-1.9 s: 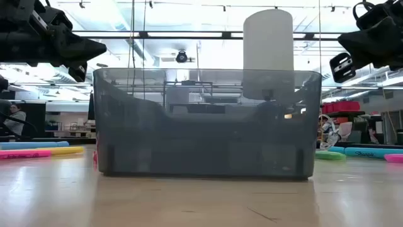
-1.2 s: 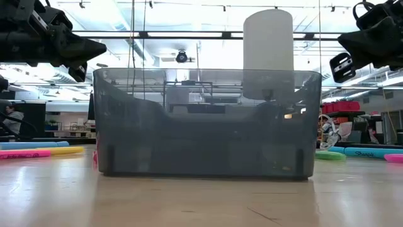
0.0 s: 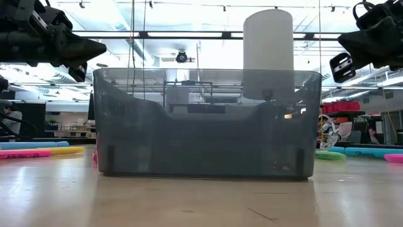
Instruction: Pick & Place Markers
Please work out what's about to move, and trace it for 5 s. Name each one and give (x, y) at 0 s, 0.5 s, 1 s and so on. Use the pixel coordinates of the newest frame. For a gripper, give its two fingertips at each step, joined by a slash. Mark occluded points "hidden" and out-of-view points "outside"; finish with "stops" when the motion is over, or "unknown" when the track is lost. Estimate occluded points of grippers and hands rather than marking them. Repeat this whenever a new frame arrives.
robot's right gripper: (340, 41)/(340, 41) (337, 38)/(337, 39) outside outside outside outside outside outside/(320, 4) (335, 13)/(344, 28) (349, 18)/(357, 31) (359, 40)/(368, 48)

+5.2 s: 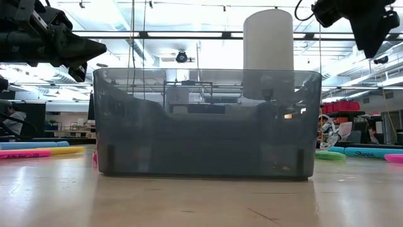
teal Sharpie marker: (372, 153) (372, 153) (372, 153) (372, 153) (372, 153) (370, 153) (368, 148) (361, 125) (353, 84) (351, 55) (344, 39)
robot's right gripper: (363, 52)/(371, 59) (366, 76)/(372, 80) (369, 106)/(376, 107) (375, 132)/(382, 132) (376, 151)/(383, 150) (386, 161)/(390, 160) (384, 159)/(386, 159) (375, 129)/(376, 130) (361, 86)/(362, 88) (364, 54)/(364, 56) (361, 35)/(360, 38)

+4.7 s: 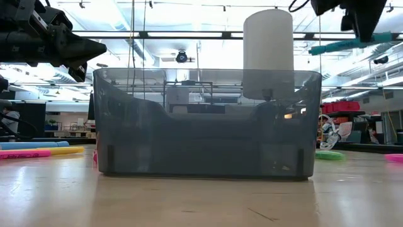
teal Sharpie marker: (351, 44) (339, 35) (298, 33) (259, 30) (228, 41) (208, 61) (202, 82) hidden hidden hidden hidden
robot's right gripper: (366, 43)/(365, 45) (355, 36)/(354, 38) (317, 36)/(316, 38) (271, 31)/(270, 33) (240, 42)/(240, 44) (221, 64)/(221, 66) (214, 83)/(215, 85) (218, 115)/(218, 116) (219, 135)/(219, 135) (221, 145)/(220, 144) (225, 145)/(223, 144)

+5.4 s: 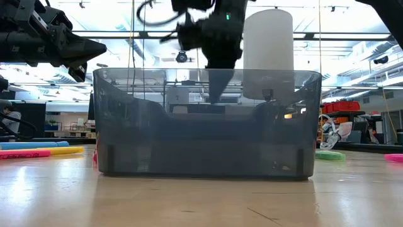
robot's right gripper: (212, 97)/(213, 102) (218, 72)/(222, 80) (272, 50)/(269, 63) (331, 41)/(315, 56) outside/(372, 50) outside outside outside outside outside outside

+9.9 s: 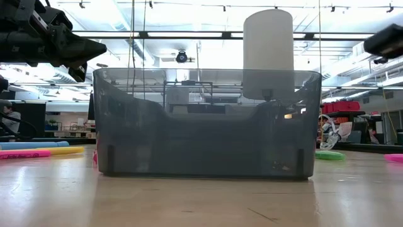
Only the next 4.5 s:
light blue marker: hidden (397, 5) (343, 20) (288, 36) (238, 49) hidden hidden hidden hidden hidden
robot's right gripper: outside outside (360, 22)/(356, 27) (300, 40)/(298, 43) (247, 50)/(247, 53) (226, 73)/(226, 75) (214, 100)/(214, 101) (221, 126)/(222, 127) (216, 136)/(217, 137) (218, 144)/(219, 144)

